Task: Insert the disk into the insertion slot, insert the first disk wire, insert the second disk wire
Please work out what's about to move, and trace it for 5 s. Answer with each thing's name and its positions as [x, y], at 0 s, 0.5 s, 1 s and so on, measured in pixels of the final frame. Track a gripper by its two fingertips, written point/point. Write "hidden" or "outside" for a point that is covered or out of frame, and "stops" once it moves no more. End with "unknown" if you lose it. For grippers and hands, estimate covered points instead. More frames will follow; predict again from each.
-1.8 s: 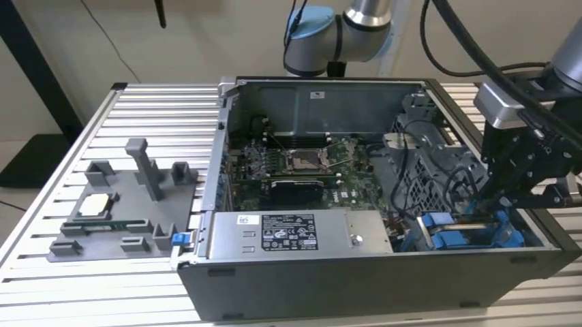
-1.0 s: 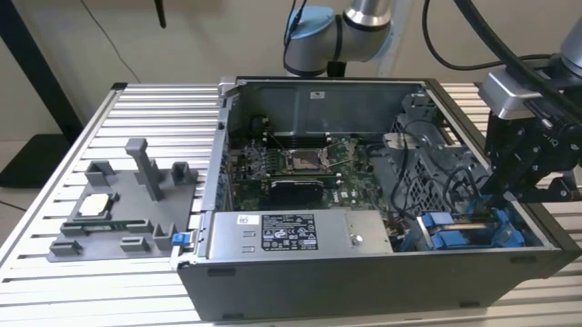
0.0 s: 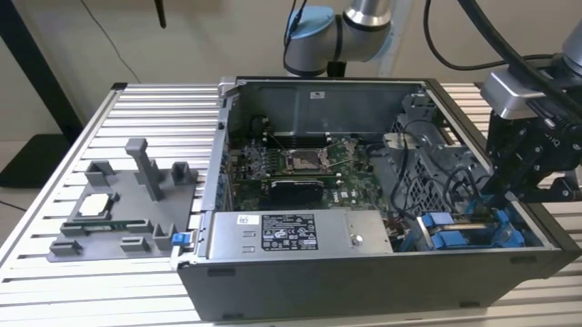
gripper: [482, 165]/[521, 220] [487, 165]/[527, 220] [493, 164]/[535, 219] [500, 164]/[542, 219] [506, 164]/[549, 219] [512, 164]/[556, 218] [517, 163]/[562, 218] [513, 164]/[557, 219] [506, 165]/[550, 220] [505, 164]/[549, 219] [504, 161]/[546, 217]

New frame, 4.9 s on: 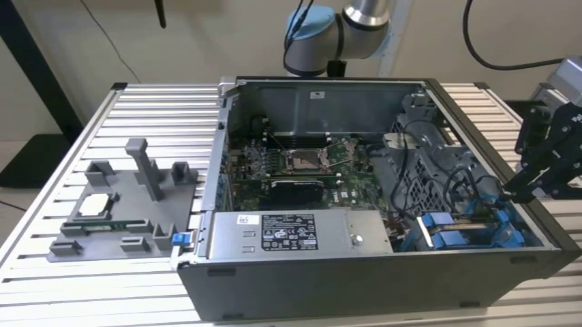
gripper: [504, 162]/[546, 217] [503, 158]/[542, 214] [505, 158]/[543, 216] [507, 161]/[544, 220] [506, 162]/[541, 221] [505, 162]/[538, 221] [504, 161]/[534, 220] [504, 160]/[533, 219] [503, 155]/[529, 215] stops

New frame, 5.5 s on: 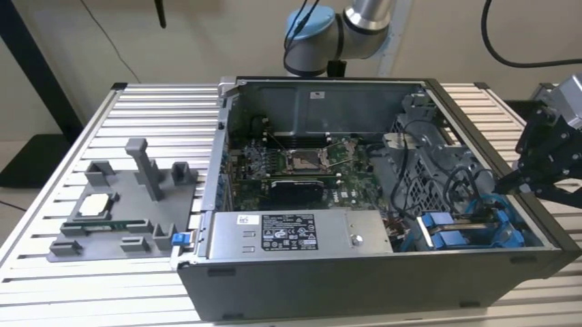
black disk wire: [459, 181] [459, 181] [459, 181] [459, 180] [458, 179] [457, 177] [455, 176] [454, 175] [450, 175] [446, 174] [443, 175]
gripper: [506, 186]/[506, 186] [506, 186]/[506, 186] [506, 186]/[506, 186] [506, 184]/[506, 184] [505, 181]/[505, 181] [502, 178]/[502, 178] [498, 176]/[498, 176] [491, 176]/[491, 176] [482, 176]/[482, 176] [472, 177]/[472, 177] [463, 177]/[463, 177]

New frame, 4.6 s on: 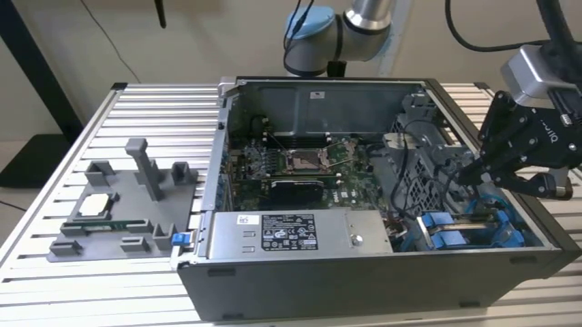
black disk wire: [445, 174] [443, 175] [442, 177] [442, 179] [443, 181] [445, 183] [449, 187] [452, 191] stops
gripper: [470, 177]/[470, 177] [462, 178]/[462, 178] [461, 182]/[461, 182] [462, 187]/[462, 187] [467, 188]/[467, 188] [471, 191]/[471, 191] [476, 200]/[476, 200] [483, 208]/[483, 208] stops

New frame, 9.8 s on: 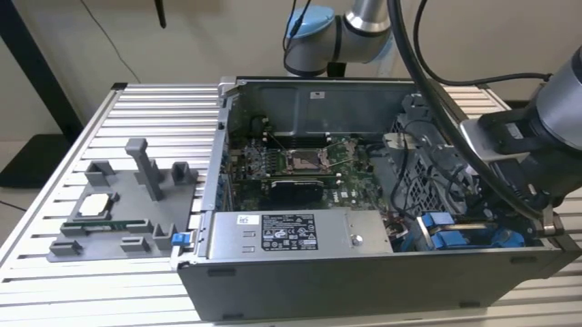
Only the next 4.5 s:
gripper: [478, 209]/[478, 209] [477, 208]/[477, 208] [476, 208]/[476, 208] [476, 209]/[476, 209] [475, 209]/[475, 209] [474, 211]/[474, 211] [464, 179]/[493, 240] [468, 173]/[497, 235] [473, 164]/[504, 227] [479, 153]/[512, 217]

